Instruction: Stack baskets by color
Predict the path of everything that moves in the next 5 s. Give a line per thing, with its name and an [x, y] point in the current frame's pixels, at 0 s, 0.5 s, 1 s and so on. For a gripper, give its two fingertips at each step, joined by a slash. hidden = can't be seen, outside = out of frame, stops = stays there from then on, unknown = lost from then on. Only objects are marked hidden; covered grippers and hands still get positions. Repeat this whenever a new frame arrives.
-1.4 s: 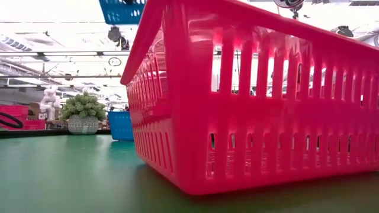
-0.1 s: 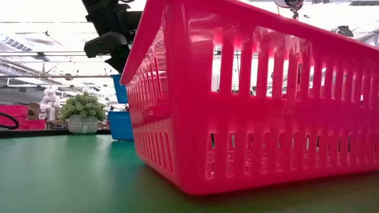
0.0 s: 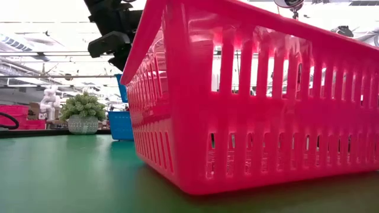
blue plastic basket: [141, 88] [140, 96] [139, 104] [140, 118] [140, 123] stops
red plastic basket: [252, 99] [252, 99] [252, 99] [252, 99] [252, 99] [252, 99] [251, 99] [245, 99] [220, 97] [189, 45] [212, 44]
robot's left gripper: [162, 75]/[161, 75] [158, 86]/[158, 86] [158, 90]/[158, 90] [162, 76]/[160, 79] [125, 42]/[120, 39] [109, 33]/[104, 30] [114, 35]/[110, 32] [114, 35]/[109, 33] [114, 35]/[109, 33] [114, 34]/[109, 32] [121, 22]/[118, 20]
robot's right gripper: outside outside outside outside outside outside/[353, 27] [354, 59]/[314, 53] [328, 82]/[303, 72] [286, 58]/[284, 56] [241, 10]/[241, 10] [231, 15]/[231, 15]

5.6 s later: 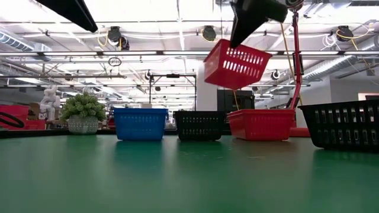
red plastic basket: [236, 65] [247, 66] [251, 87] [254, 100] [256, 101] [258, 102] [258, 121] stops
robot's left gripper: [122, 26]/[118, 24] [121, 27]/[117, 25] [127, 30]/[125, 30] [131, 33]/[129, 33] [131, 33]/[129, 33] [131, 33]/[129, 33] [131, 33]/[129, 33] [139, 24]/[138, 22] [143, 20]/[141, 17] [147, 25]/[147, 23] [157, 13]/[157, 9]
robot's right gripper: [236, 45]/[236, 45] [242, 48]/[242, 48] [251, 74]/[251, 73] [249, 82]/[249, 82] [250, 83]/[250, 82] [249, 86]/[249, 85] [251, 81]/[249, 76] [292, 36]/[285, 40] [355, 33]/[338, 40] [365, 107]/[348, 106] [369, 114]/[361, 113]

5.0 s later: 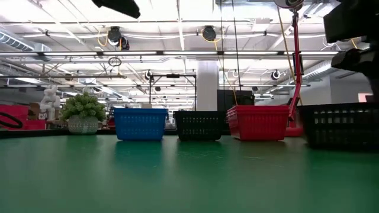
black plastic basket: [347, 126] [296, 76] [246, 25] [224, 22] [213, 30] [210, 36] [207, 42] [205, 46] [203, 49] [203, 61] [204, 76]
robot's left gripper: [157, 13]/[157, 9] outside outside outside outside [215, 11]/[217, 11] [208, 20]/[210, 20] [210, 25]/[210, 25] [205, 32]/[205, 33] [202, 43]/[202, 43] [205, 54]/[205, 54]
robot's right gripper: [369, 114]/[361, 113] [366, 59]/[366, 59] outside [238, 23]/[238, 23] [236, 31]/[236, 31] [232, 27]/[231, 27] [225, 22]/[225, 22] [225, 18]/[224, 18] outside outside outside

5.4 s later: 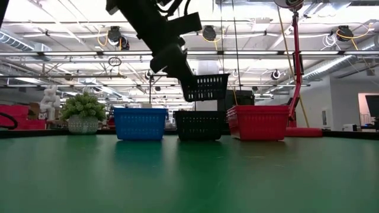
black plastic basket: [204, 88] [204, 91] [198, 104] [200, 102] [200, 101] [198, 96] [197, 98] [197, 105] [198, 115] [198, 123] [198, 123]
robot's left gripper: [206, 73]/[206, 73] [206, 76]/[206, 76] [200, 85]/[200, 86] [203, 84]/[203, 85] [201, 87]/[201, 87] [199, 81]/[199, 81] [198, 84]/[198, 84] [198, 88]/[198, 89] [204, 77]/[205, 79] [213, 39]/[213, 37] [215, 33]/[215, 31]

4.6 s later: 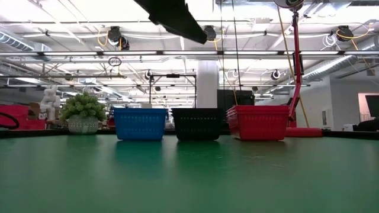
blue plastic basket: hidden hidden hidden hidden hidden hidden [280, 24] [258, 11] [249, 14] [231, 21] [201, 34]
robot's left gripper: [214, 35]/[214, 33] [215, 33]/[215, 31] [215, 33]/[215, 30] [222, 16]/[222, 11] [222, 14]/[221, 10] [221, 2]/outside outside outside outside outside [207, 1]/[207, 1]

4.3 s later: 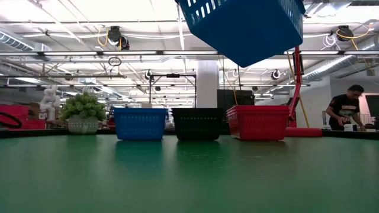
blue plastic basket: [243, 15] [213, 28] [182, 41] [152, 54] [142, 82] [140, 96] [141, 100] [140, 111] [140, 120] stops
robot's left gripper: outside outside [184, 9]/[184, 9] [163, 29]/[163, 29] [157, 59]/[157, 59] [155, 74]/[155, 75] [158, 76]/[157, 77] [159, 75]/[158, 79] [167, 55]/[166, 55] [156, 10]/[156, 10] [159, 6]/[159, 6]

